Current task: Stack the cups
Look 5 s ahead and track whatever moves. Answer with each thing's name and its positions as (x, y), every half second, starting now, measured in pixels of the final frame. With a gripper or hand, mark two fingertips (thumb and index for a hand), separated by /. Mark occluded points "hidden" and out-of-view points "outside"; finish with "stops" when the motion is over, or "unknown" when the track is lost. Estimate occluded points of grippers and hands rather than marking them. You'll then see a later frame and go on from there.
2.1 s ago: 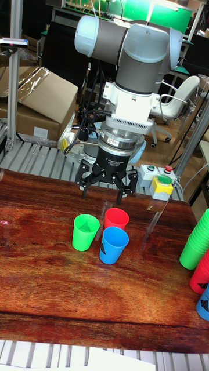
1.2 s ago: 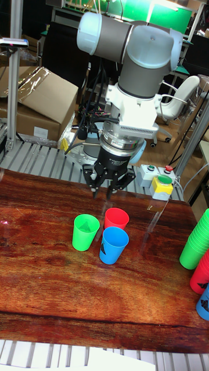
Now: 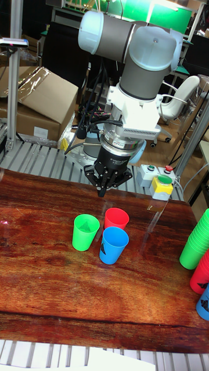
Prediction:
black two-finger gripper: (100, 197)/(103, 197) (100, 197)/(102, 197) (101, 197)/(104, 198) (105, 200)/(108, 200) (108, 201)/(111, 202) (112, 203)/(115, 203) (114, 207)/(121, 206) (117, 210)/(127, 208) (118, 213)/(129, 211) (117, 219)/(128, 216) (114, 225)/(125, 222)

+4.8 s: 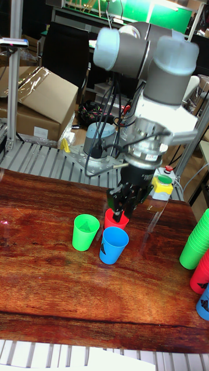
red plastic cup: (115, 224) (115, 224) (115, 224) (115, 224) (101, 221) (83, 216) (77, 214) stops
blue plastic cup: (113, 245) (113, 245) (113, 245) (113, 245) (115, 246) (116, 246) (119, 239) (126, 223) (119, 214) (106, 204) (92, 194)
green plastic cup: (85, 232) (85, 232) (85, 232) (85, 232) (85, 232) (85, 232) (93, 230) (112, 223) (116, 222) stops
black two-finger gripper: (116, 221)/(128, 218) (111, 231)/(121, 228) (106, 241)/(115, 237) (104, 246)/(113, 242) (106, 246)/(113, 243) (109, 245)/(113, 243) (114, 237)/(117, 236) (122, 219)/(124, 218) (115, 209)/(118, 208) (102, 200)/(105, 198) (89, 190)/(92, 188)
human hand: outside outside (164, 216)/(156, 204) (136, 220)/(126, 210) (117, 222)/(109, 213) (103, 223)/(96, 214) (107, 220)/(101, 213) (132, 214)/(124, 208) (144, 216)/(137, 211) (156, 221)/(150, 219) (168, 225)/(164, 227)

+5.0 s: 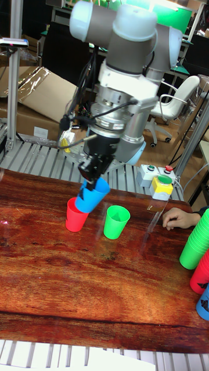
blue plastic cup: (92, 194) (88, 193) (83, 193) (85, 194) (88, 195) (84, 203) (80, 210) (79, 212) stops
green plastic cup: (116, 222) (116, 222) (116, 222) (116, 222) (116, 222) (116, 222) (116, 222) (116, 222) (116, 222) (116, 222) (103, 233)
black two-finger gripper: (89, 190)/(92, 188) (85, 189)/(87, 188) (80, 188)/(83, 187) (82, 190)/(85, 189) (84, 192)/(87, 191) (83, 194)/(86, 193) (82, 197)/(85, 195) (89, 202)/(93, 200) (98, 209)/(102, 206) (107, 215)/(112, 213) (111, 220)/(115, 218)
human hand: (168, 225)/(164, 227) (168, 225)/(164, 227) (168, 225)/(164, 227) (168, 225)/(164, 227) (168, 225)/(164, 227) (168, 225)/(164, 227) (168, 225)/(164, 227) (158, 225)/(150, 221) (146, 225)/(133, 213) (134, 226)/(116, 206) (120, 239)/(109, 221)

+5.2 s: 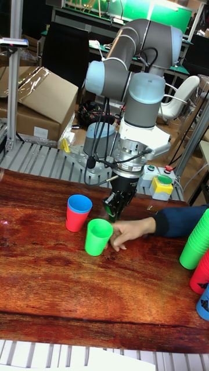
red plastic cup: (78, 214) (78, 214) (78, 214) (78, 214) (78, 214) (78, 214) (78, 214) (78, 214) (78, 214) (87, 230) (92, 238)
blue plastic cup: (79, 212) (79, 212) (79, 212) (79, 212) (79, 212) (79, 212) (79, 212) (79, 212) (79, 212) (88, 227) (92, 235)
green plastic cup: (98, 237) (97, 237) (97, 237) (97, 237) (96, 237) (95, 235) (95, 232) (94, 229) (93, 200) (96, 194) (103, 200)
black two-finger gripper: (112, 222)/(117, 219) (108, 225)/(114, 222) (108, 228)/(114, 225) (109, 231)/(115, 228) (107, 232)/(113, 229) (106, 230)/(111, 227) (106, 225)/(109, 223) (105, 220)/(108, 219) (105, 192)/(107, 191) (108, 186)/(111, 185) (115, 191)/(117, 190)
human hand: (115, 245)/(106, 227) (133, 230)/(129, 224) (141, 230)/(138, 226) (147, 233)/(144, 229) (146, 233)/(143, 229) (143, 231)/(139, 226) (139, 227)/(131, 221) (135, 224)/(124, 216) (91, 229)/(85, 215) (98, 242)/(80, 227) (122, 239)/(109, 228)

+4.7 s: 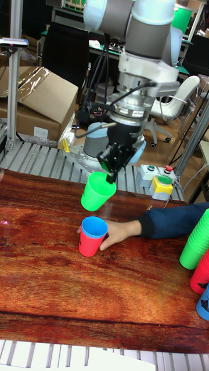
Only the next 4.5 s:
green plastic cup: (98, 191) (106, 205) (106, 212) (104, 214) (102, 215) (100, 219) (97, 224) (96, 227) (94, 230) (93, 232)
black two-finger gripper: (110, 183)/(112, 182) (118, 197)/(121, 196) (117, 203)/(120, 202) (115, 205)/(118, 204) (113, 205)/(116, 204) (111, 206)/(115, 205) (110, 207)/(115, 206) (111, 202)/(115, 200) (111, 196)/(115, 195) (112, 191)/(115, 191)
human hand: (101, 249)/(78, 232) (137, 232)/(130, 226) (160, 233)/(158, 228) (168, 235)/(166, 230) stops

